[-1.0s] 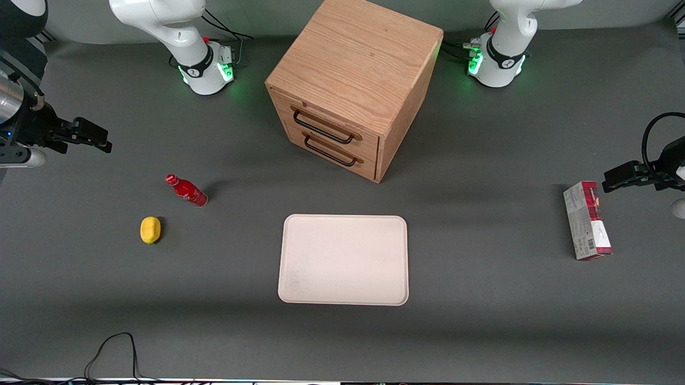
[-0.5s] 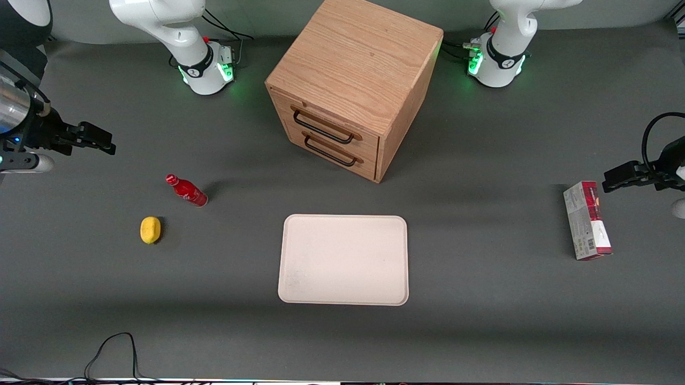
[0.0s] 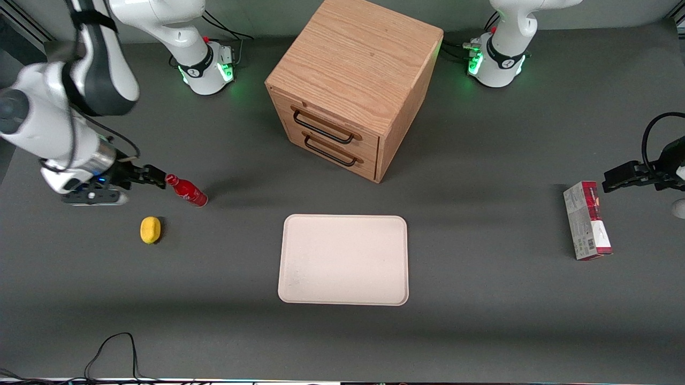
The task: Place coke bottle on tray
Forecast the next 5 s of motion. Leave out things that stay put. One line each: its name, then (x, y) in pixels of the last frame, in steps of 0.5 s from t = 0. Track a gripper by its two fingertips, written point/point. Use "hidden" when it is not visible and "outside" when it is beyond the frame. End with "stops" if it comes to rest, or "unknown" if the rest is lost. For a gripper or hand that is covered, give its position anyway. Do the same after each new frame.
red coke bottle: (188, 190) (188, 190) (188, 190) (189, 192) (186, 198) (176, 205) (223, 232) (277, 263) (294, 273) stops
gripper: (131, 186)/(163, 186) (160, 184)/(189, 183) (164, 183)/(191, 182) (174, 184)/(186, 183) (167, 191)/(178, 190) (147, 198)/(160, 196) (196, 220)/(210, 216) (261, 256)/(273, 253) (281, 267)/(292, 263) (282, 267)/(293, 262) (272, 272)/(295, 264)

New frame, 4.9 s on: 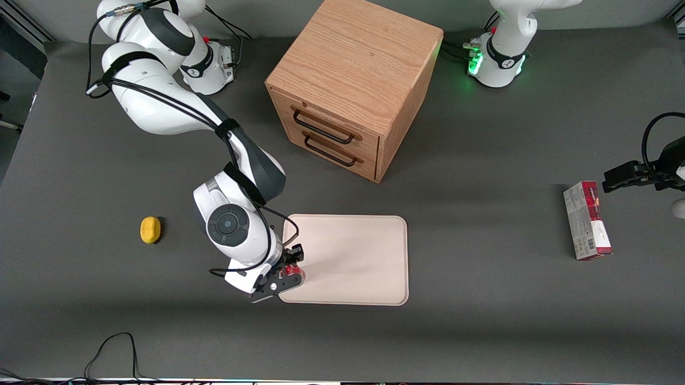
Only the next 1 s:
gripper: (275, 271)/(294, 264) (260, 277)/(293, 265) (173, 238)/(211, 234)

